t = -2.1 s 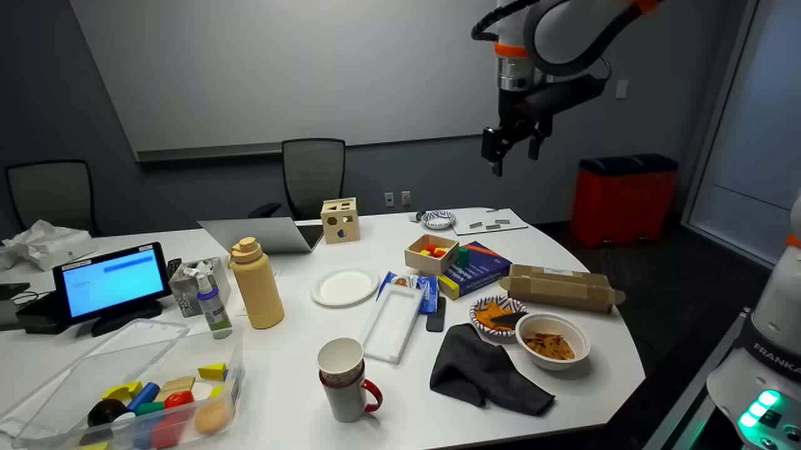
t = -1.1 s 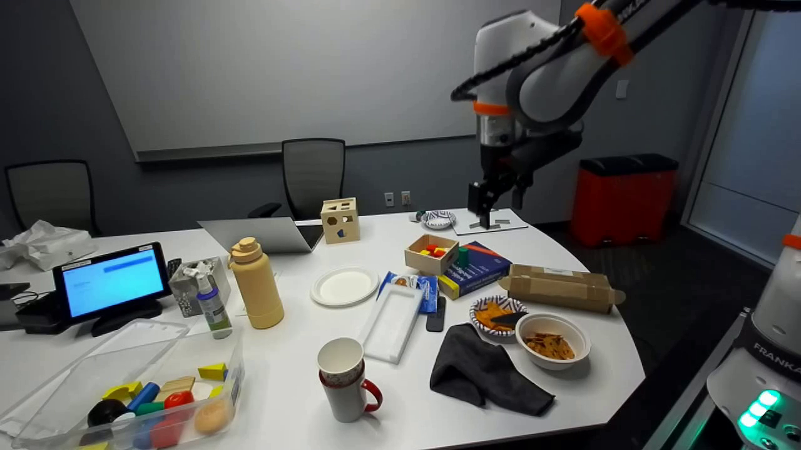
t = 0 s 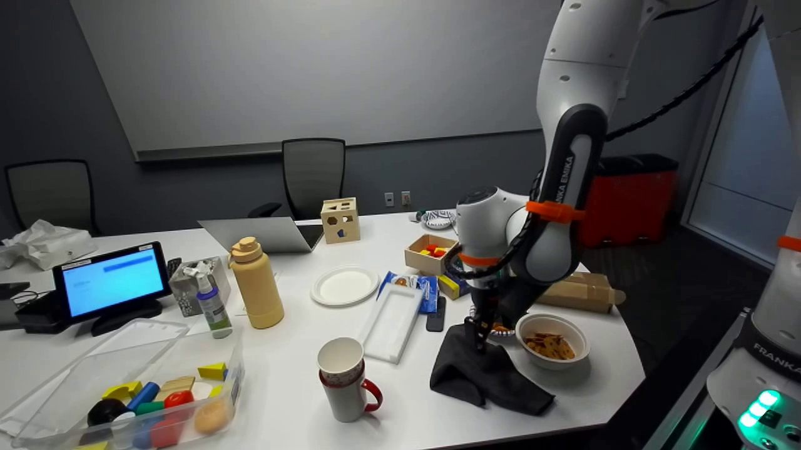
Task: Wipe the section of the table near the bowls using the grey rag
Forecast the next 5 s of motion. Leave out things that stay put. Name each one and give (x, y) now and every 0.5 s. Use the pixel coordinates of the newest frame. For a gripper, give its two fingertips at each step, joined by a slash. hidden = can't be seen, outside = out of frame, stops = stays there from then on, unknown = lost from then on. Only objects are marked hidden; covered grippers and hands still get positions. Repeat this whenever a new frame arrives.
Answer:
dark grey rag: (483, 373) (483, 373) (481, 374) (456, 376) (439, 383) (436, 395) (467, 380) (490, 371) (482, 387) (474, 403) (483, 402)
gripper: (506, 328)/(484, 352) (489, 342)/(466, 363) (473, 360)/(465, 367) (453, 363)/(451, 364) (422, 372)/(420, 373) (427, 383)/(425, 384) (474, 369)/(472, 370) (481, 356)/(479, 357) (460, 364)/(458, 365) (453, 388)/(451, 389) (486, 392)/(485, 394)

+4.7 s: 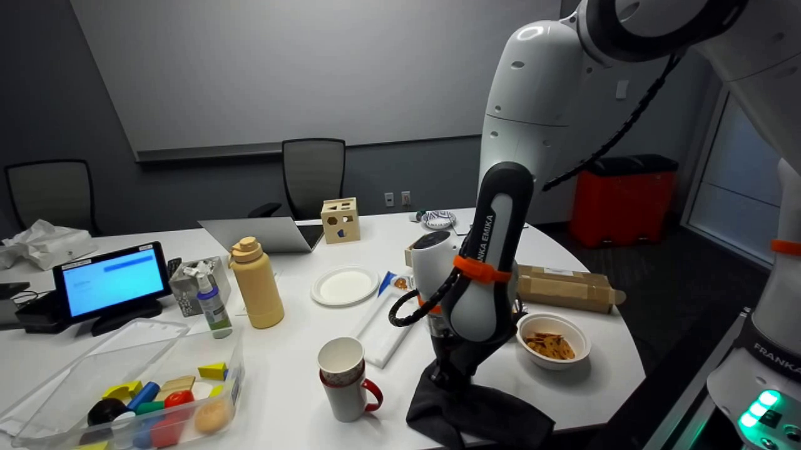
dark grey rag: (471, 410) (494, 396) (518, 381) (489, 373) (462, 382) (457, 404) (472, 392) (484, 382) (456, 385) (454, 394) (471, 396)
gripper: (463, 395)/(461, 397) (507, 379)/(506, 381) (510, 367)/(508, 369) (484, 360)/(482, 361) (456, 368)/(454, 369) (455, 390)/(453, 391) (491, 376)/(489, 378) (480, 366)/(478, 368) (452, 366)/(450, 368) (437, 381)/(435, 382) (482, 385)/(480, 387)

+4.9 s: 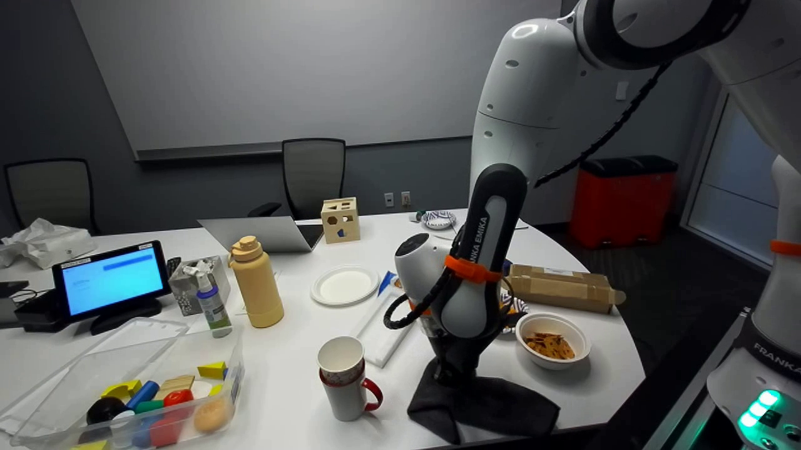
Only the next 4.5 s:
dark grey rag: (476, 404) (457, 375) (438, 347) (419, 321) (399, 310) (388, 300) (393, 307) (384, 316) (372, 320) (369, 323)
white rectangular tray: (386, 326) (385, 326) (384, 325) (382, 324) (376, 322) (372, 320) (372, 320) (367, 319) stops
gripper: (468, 388)/(467, 390) (495, 371)/(494, 373) (450, 352)/(448, 353) (411, 296)/(408, 296) (393, 292)/(390, 292) (384, 270)/(381, 270) (397, 288)/(394, 288) (381, 292)/(379, 292) (372, 296)/(370, 295) (378, 304)/(373, 301)

